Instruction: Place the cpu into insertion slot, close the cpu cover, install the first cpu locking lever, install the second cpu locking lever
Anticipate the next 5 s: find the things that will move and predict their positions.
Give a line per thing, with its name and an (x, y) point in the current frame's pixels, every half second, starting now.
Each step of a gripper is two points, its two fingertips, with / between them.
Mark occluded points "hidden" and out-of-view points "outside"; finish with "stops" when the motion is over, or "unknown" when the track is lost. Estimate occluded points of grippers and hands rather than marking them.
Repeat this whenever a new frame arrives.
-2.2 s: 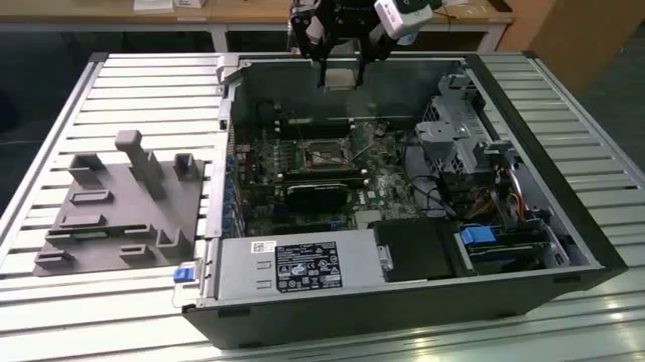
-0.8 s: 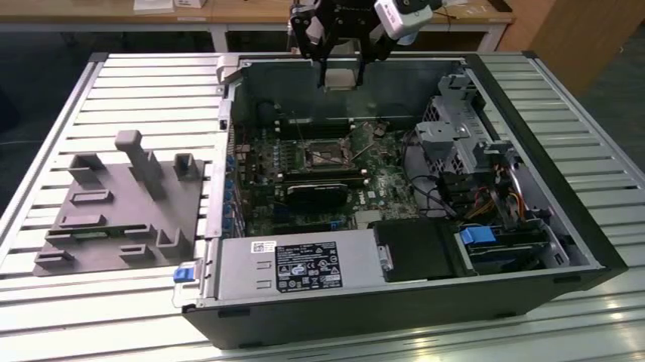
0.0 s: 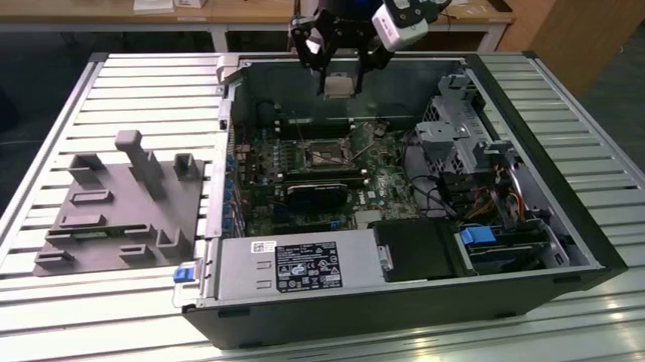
gray CPU: (339, 87) (338, 93) (338, 98) (337, 103) (337, 107) (336, 109) (336, 111) (335, 116) (335, 120) stops
gripper: (355, 89)/(325, 89) (354, 94)/(324, 94) (354, 99)/(324, 99) (353, 104)/(324, 104) (352, 107)/(323, 107) (352, 108)/(323, 108) (351, 112)/(323, 112) (350, 116)/(322, 116) (349, 120)/(322, 120) stops

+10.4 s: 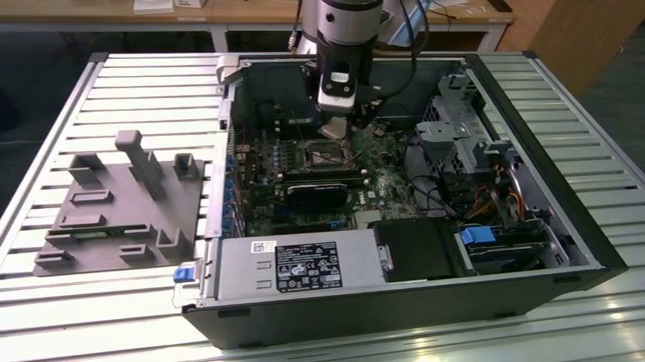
gripper: (350, 137)/(329, 124) (350, 138)/(330, 124) (349, 139)/(332, 124) (349, 140)/(333, 124) (348, 141)/(334, 124) (348, 143)/(336, 125) (347, 144)/(337, 126) (346, 146)/(339, 127) (345, 148)/(339, 129) (342, 150)/(338, 131) (339, 152)/(335, 133)

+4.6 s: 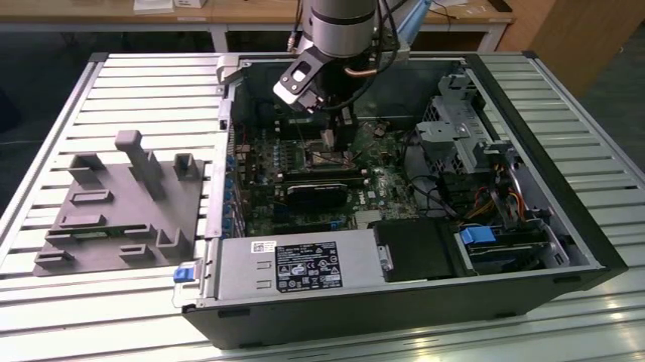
gripper: (341, 150)/(337, 131) (338, 152)/(334, 133) (336, 155)/(332, 136) (335, 157)/(332, 138) stops

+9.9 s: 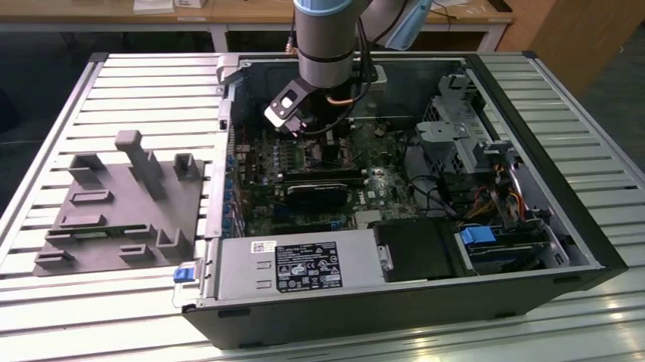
gripper: (328, 164)/(326, 146) (329, 165)/(326, 144) (328, 165)/(326, 144) (329, 163)/(326, 142) (329, 161)/(326, 140) (329, 160)/(326, 139) (329, 160)/(326, 139) (328, 157)/(327, 144) (328, 153)/(327, 148) stops

